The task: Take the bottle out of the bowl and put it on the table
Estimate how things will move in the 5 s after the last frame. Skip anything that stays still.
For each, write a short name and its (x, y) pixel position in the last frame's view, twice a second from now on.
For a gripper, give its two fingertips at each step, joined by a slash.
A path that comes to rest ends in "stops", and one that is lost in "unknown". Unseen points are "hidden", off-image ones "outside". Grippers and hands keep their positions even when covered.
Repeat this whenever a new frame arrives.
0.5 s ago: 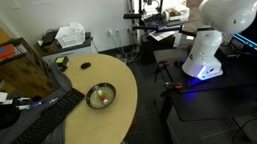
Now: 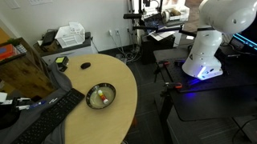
small red and yellow bottle with white ends: (103, 97) (103, 97) (103, 97) (103, 96) (103, 97) (104, 96) (103, 96) (101, 93) (97, 77) (107, 67) (108, 71)
gripper: (144, 4)/(147, 7) (141, 27)/(136, 36) (120, 51)/(106, 59) (108, 74)/(92, 79) (105, 83)/(92, 89) (104, 87)/(92, 93) (104, 91)/(97, 95) (101, 91)/(97, 93) (96, 70)/(92, 71) (110, 64)/(106, 65) (109, 68)/(105, 69)

